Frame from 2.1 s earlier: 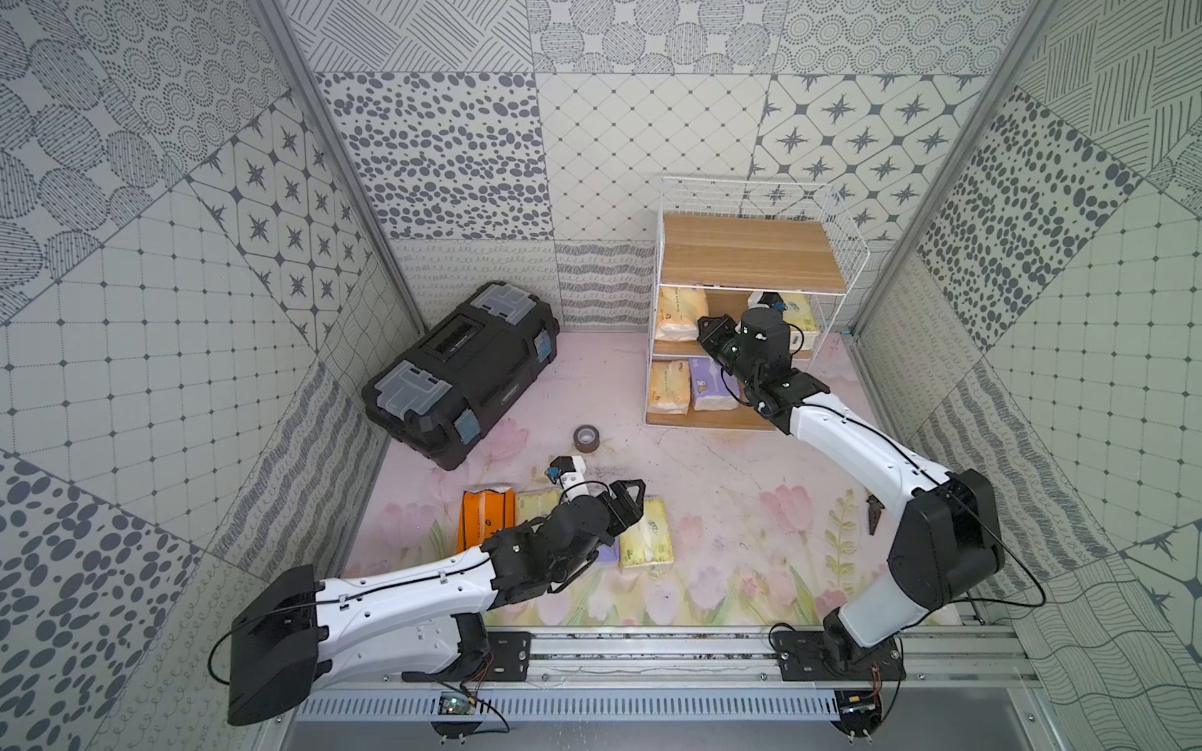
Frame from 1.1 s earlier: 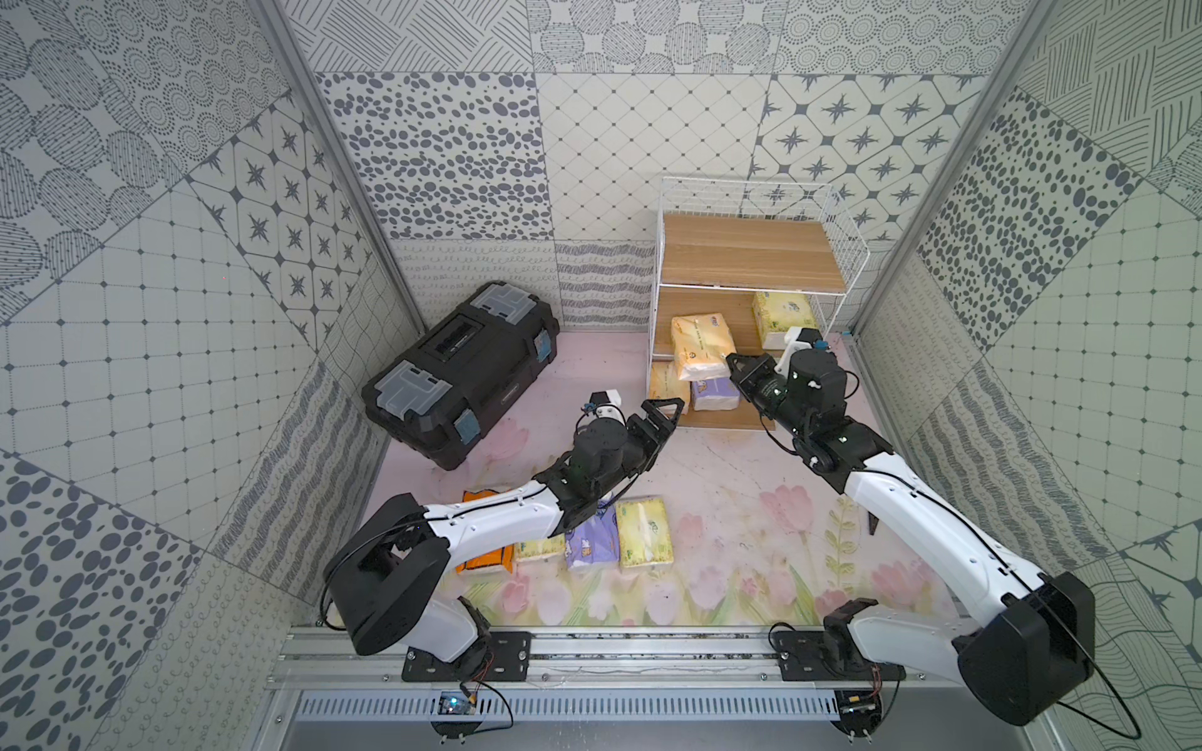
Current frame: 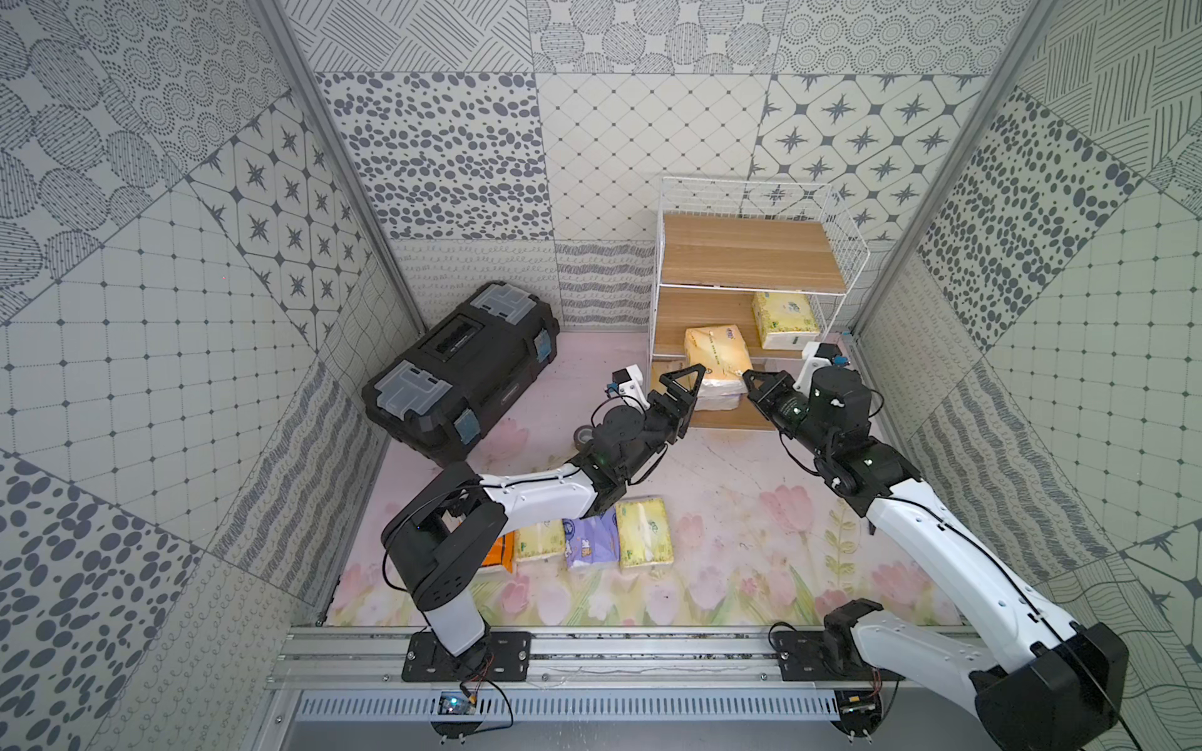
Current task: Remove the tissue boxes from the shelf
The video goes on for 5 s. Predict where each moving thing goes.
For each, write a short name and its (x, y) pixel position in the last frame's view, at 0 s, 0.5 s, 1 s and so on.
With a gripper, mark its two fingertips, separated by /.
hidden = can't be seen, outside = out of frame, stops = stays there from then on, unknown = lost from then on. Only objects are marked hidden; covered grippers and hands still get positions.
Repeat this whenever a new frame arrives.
pale orange tissue pack: (719, 359) (716, 360) (712, 364) (719, 409) (728, 444) (725, 449) (732, 461) (722, 500) (708, 521) (700, 528) (692, 530)
robot's left gripper: (695, 396)/(703, 368) (703, 379)/(710, 358) (703, 380)/(707, 370) (707, 425)/(712, 417) (715, 460)/(720, 455) (712, 465)/(718, 457) (681, 477)/(698, 461) (620, 472)/(647, 457) (590, 488)/(622, 470) (587, 494)/(620, 474) (594, 499)/(628, 479)
robot's right gripper: (746, 373)/(747, 374) (742, 375)/(743, 376) (738, 367)/(750, 380) (746, 401)/(764, 419) (739, 436)/(748, 451) (732, 442)/(734, 449) (740, 453)/(744, 458) (728, 499)/(734, 504) (700, 513)/(708, 516) (719, 508)/(742, 517) (693, 528)/(707, 531)

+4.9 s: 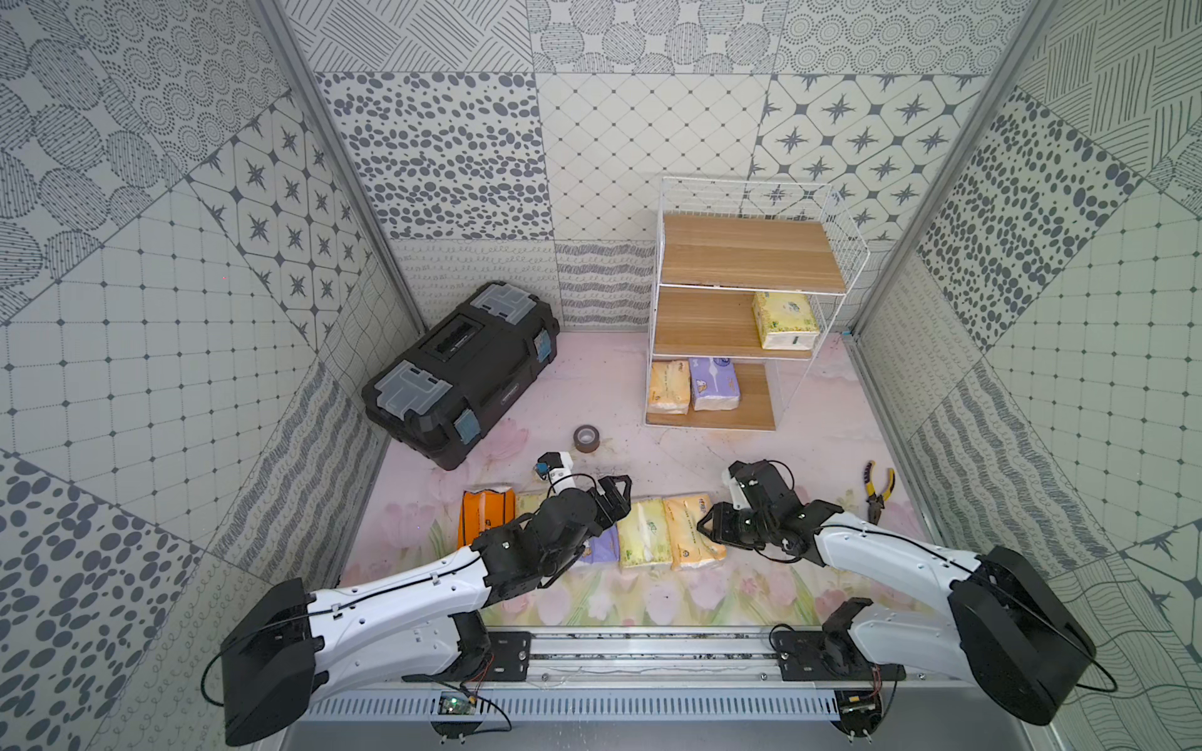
yellow tissue pack: (785, 319) (785, 319) (785, 319) (785, 319) (785, 319) (785, 319) (786, 320) (777, 328) (767, 339) (761, 344) (759, 345)
robot's left gripper: (594, 499)/(628, 479) (596, 500)/(629, 479) (639, 464)/(668, 450) (725, 400)/(750, 391) (757, 346)/(780, 338) (763, 331)/(783, 323) (767, 329)/(771, 327) (760, 335)/(761, 335) (740, 353)/(741, 352) stops
robot's right gripper: (698, 528)/(713, 532) (686, 517)/(707, 521) (744, 467)/(765, 478) (774, 456)/(791, 469) (788, 461)/(804, 474) (789, 464)/(806, 476) (792, 462)/(808, 474) (793, 429)/(813, 446) (803, 374)/(814, 403) (781, 354)/(789, 382) (774, 351)/(777, 364)

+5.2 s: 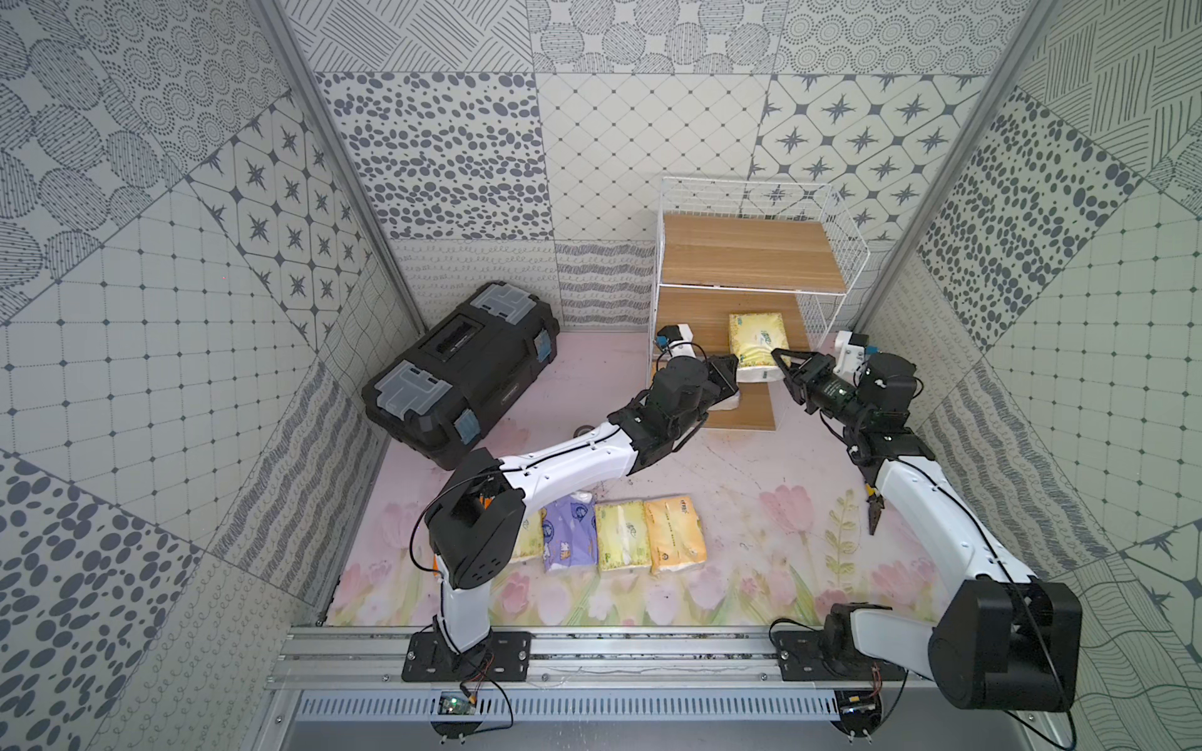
yellow tissue pack: (518, 529) (518, 529) (518, 529) (518, 529) (518, 529) (515, 529) (504, 529) (494, 529) stops
yellow tissue pack: (759, 345) (759, 381) (747, 462) (739, 518) (738, 526) (728, 526) (710, 528) stops
robot's left gripper: (734, 361)/(738, 359) (702, 384)/(725, 370) (654, 446)/(677, 432) (622, 479)/(643, 462) (613, 485)/(633, 467) (612, 490)/(632, 471) (614, 489)/(634, 471) (614, 492)/(633, 473) (608, 490)/(626, 469) (601, 480)/(618, 460) (591, 478)/(607, 458)
robot's right gripper: (773, 352)/(775, 362) (776, 384)/(780, 392) (767, 472)/(773, 480) (755, 522)/(764, 531) (766, 507)/(792, 534) (739, 517)/(757, 532) (708, 524)/(724, 533) (726, 463)/(742, 478) (688, 420)/(697, 436) (676, 400)/(681, 414) (675, 395)/(679, 406)

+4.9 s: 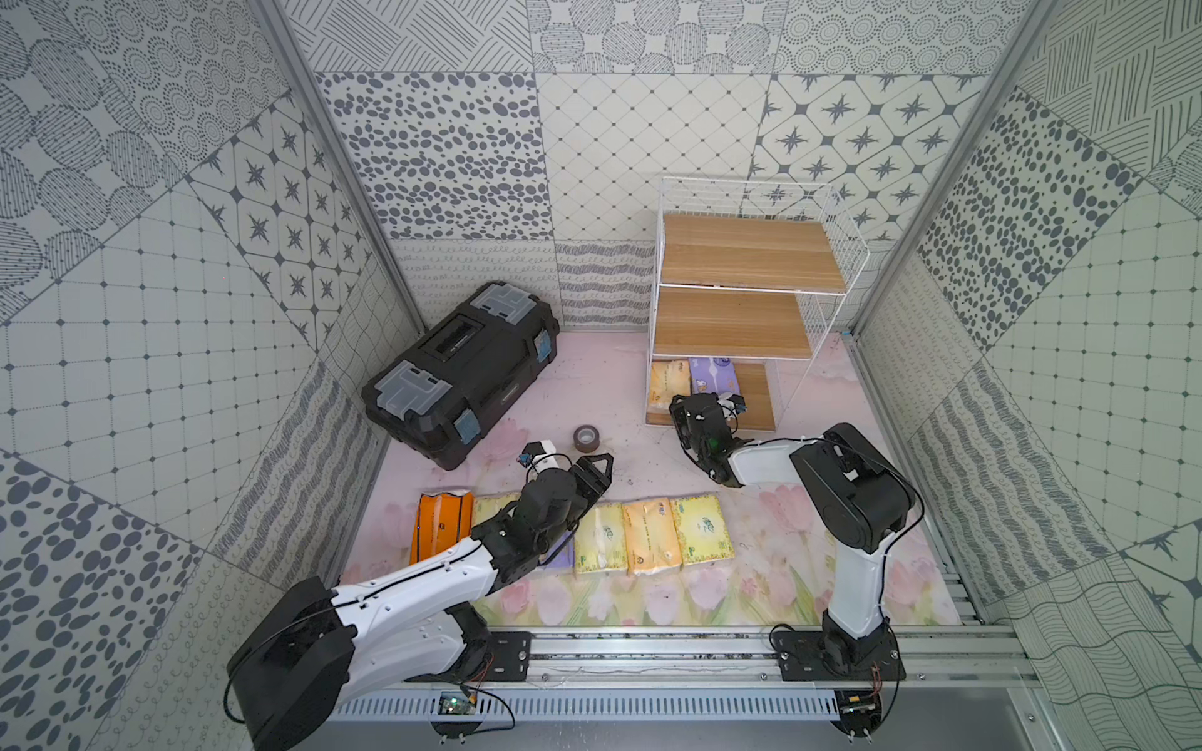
pale orange tissue pack: (669, 385) (669, 384) (670, 394) (675, 414) (689, 428) (704, 435) (714, 441) (734, 462) (756, 488) (779, 522) (776, 528)
robot's left gripper: (593, 477)/(610, 457) (585, 482)/(602, 462) (582, 493)/(599, 468) (586, 494)/(603, 464) (612, 491)/(625, 454) (668, 466)/(669, 426) (698, 452)/(695, 423) (705, 443)/(704, 434) (734, 477)/(738, 470) (769, 505)/(777, 502) (754, 512)/(780, 504)
robot's right gripper: (676, 396)/(680, 410) (676, 401)/(676, 402) (678, 404)/(678, 405) (684, 426)/(685, 427) (696, 424)/(697, 425) (717, 435)/(717, 436) (729, 445)/(729, 446) (741, 454)/(750, 469) (792, 456)/(813, 471) (800, 467)/(822, 481) (799, 470)/(820, 486)

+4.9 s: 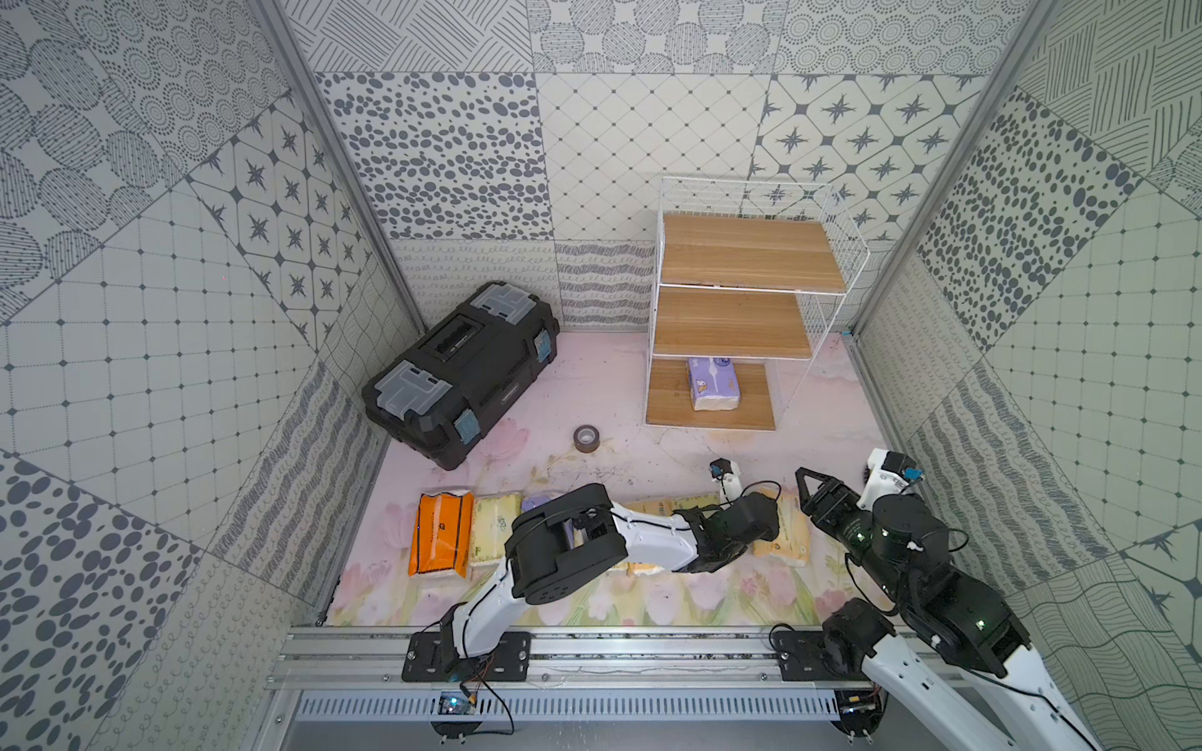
pale orange tissue pack: (778, 528) (770, 528) (769, 528) (756, 531) (753, 531) (739, 533) stops
robot's left gripper: (760, 511)/(778, 505) (731, 495)/(764, 484) (668, 480)/(698, 465) (623, 484)/(652, 466) (620, 485)/(648, 466) (620, 485)/(646, 465) (607, 488)/(632, 466) (597, 490)/(620, 467) stops
robot's right gripper: (799, 470)/(821, 485) (791, 476)/(813, 492) (788, 484)/(814, 507) (755, 489)/(776, 511) (756, 491)/(778, 513) (738, 513)/(759, 534) (754, 487)/(777, 506) (711, 449)/(728, 466) (705, 407)/(715, 428) (698, 391)/(706, 410) (702, 390)/(706, 400)

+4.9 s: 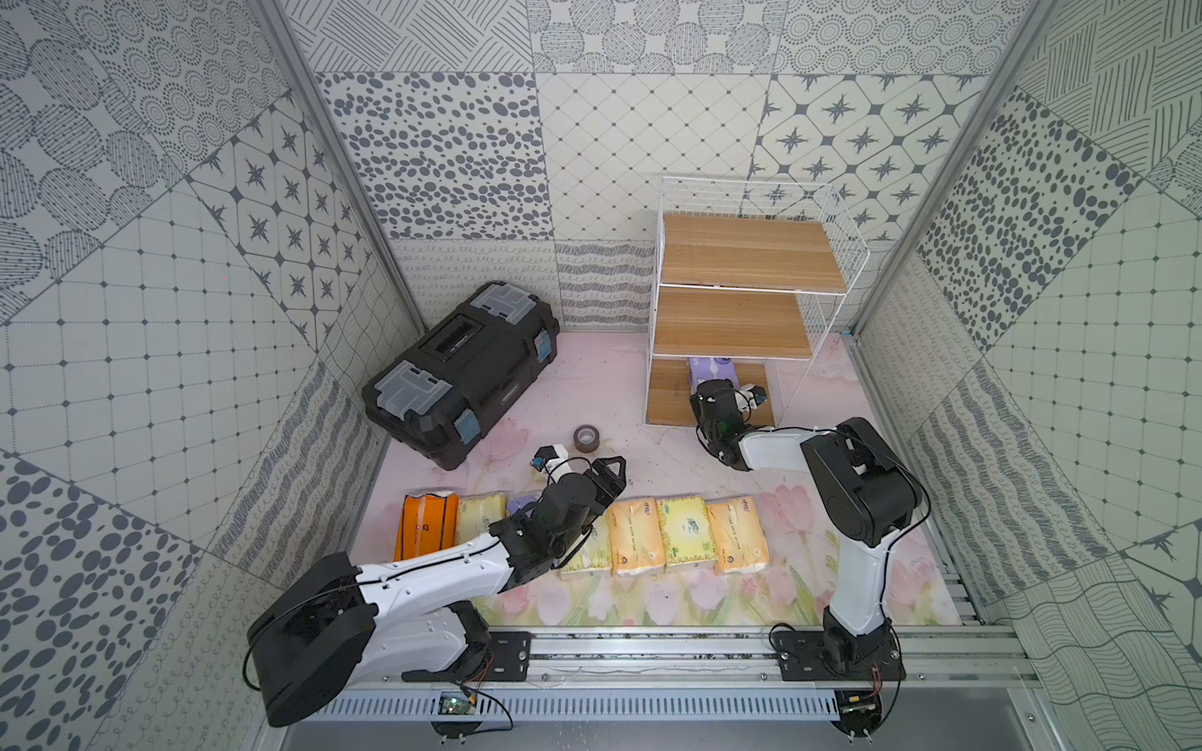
purple tissue pack: (714, 381) (714, 385) (716, 396) (720, 410) (724, 425) (749, 445) (780, 466) (817, 501) (817, 517) (809, 524) (802, 524)
robot's left gripper: (602, 483)/(623, 460) (605, 476)/(626, 453) (621, 464)/(645, 436) (664, 454)/(685, 421) (691, 441)/(705, 408) (707, 427)/(711, 417) (733, 443)/(740, 434) (797, 485)/(808, 480) (797, 504)/(815, 500) (750, 484)/(790, 475) (611, 477)/(653, 460)
robot's right gripper: (702, 389)/(707, 401) (704, 397)/(705, 398) (713, 413)/(713, 414) (715, 423)/(715, 424) (721, 442)/(721, 443) (732, 447)/(732, 449) (784, 445)/(797, 463) (835, 464)/(854, 481) (846, 471)/(866, 490) (841, 476)/(861, 496) (821, 477)/(841, 502)

